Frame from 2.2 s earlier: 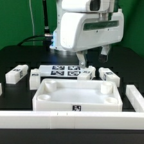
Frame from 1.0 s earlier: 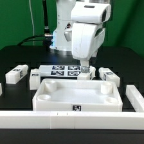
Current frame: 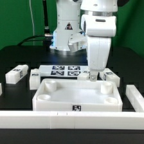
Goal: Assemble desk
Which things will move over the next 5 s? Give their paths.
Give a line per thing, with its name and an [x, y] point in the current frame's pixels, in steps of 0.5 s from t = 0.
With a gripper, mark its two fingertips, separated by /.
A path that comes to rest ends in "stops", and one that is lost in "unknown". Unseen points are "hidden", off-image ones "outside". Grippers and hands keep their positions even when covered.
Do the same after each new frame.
white square tabletop: [78, 95] [78, 95] [78, 95] [78, 96] [79, 97] [82, 98] [87, 99] [91, 100] stops
gripper: [93, 79]/[91, 70] [96, 81]/[94, 72] [94, 91]/[92, 81] [93, 90]/[92, 83] [92, 87]/[92, 86] [92, 87]/[92, 86] [98, 90]/[98, 89] [103, 90]/[103, 89] [103, 91]/[102, 87] [104, 89]/[102, 80] [108, 76]/[110, 68]

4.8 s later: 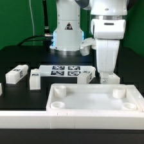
gripper: [104, 82]/[104, 74] [110, 76]/[113, 68] [107, 74]/[119, 68] [106, 73]/[124, 69] [103, 72]/[124, 71] [98, 74]/[119, 72] [102, 73]/[122, 71] [102, 72]/[122, 70] [103, 79]/[123, 76] [105, 81]/[124, 79] [110, 80]/[119, 79]

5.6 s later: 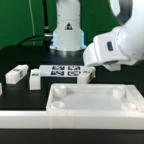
white tagged table leg: [110, 63] [112, 62] [113, 50] [117, 55] [123, 52] [126, 60] [129, 66] [132, 72] [133, 76] [135, 78] [136, 80]
gripper: [110, 64]/[119, 62] [112, 64]/[122, 62] [112, 45]/[123, 43] [113, 46]/[124, 45] [118, 34]/[130, 33] [119, 40]/[132, 39] [121, 45]/[133, 44] [127, 53]/[140, 52] [126, 56]/[139, 54] [129, 59]/[142, 57] [131, 60]/[143, 59]

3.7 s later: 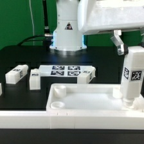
white tagged table leg: [133, 75] [134, 77] [135, 79] [136, 81] [134, 81] [133, 82] [131, 81] [130, 81] stops
gripper: [127, 53]/[140, 52] [127, 57]/[140, 56] [130, 60]/[142, 58] [131, 60]/[143, 59] [126, 61]/[139, 59] [129, 62]/[141, 60] [126, 62]/outside [119, 61]/outside [119, 50]/outside [115, 55]/[143, 52] [122, 58]/outside

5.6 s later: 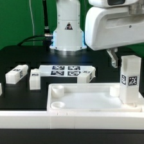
gripper: [120, 66]/outside [125, 67]/[141, 64] [126, 67]/[139, 65] [125, 66]/[139, 66] [126, 65]/[138, 68] [127, 65]/[138, 68] [119, 64]/outside [117, 66]/outside [118, 69]/outside [122, 70]/[141, 65] [126, 69]/[137, 66]

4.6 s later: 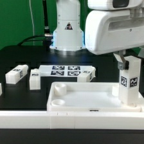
gripper: [125, 69]/[138, 66] [126, 69]/[137, 66] [124, 68]/[138, 67] [123, 68]/[136, 69] [122, 68]/[135, 70] [117, 68]/outside [116, 70]/outside [118, 72]/outside [119, 74]/[141, 68] [125, 72]/[136, 70] [125, 72]/[137, 70]

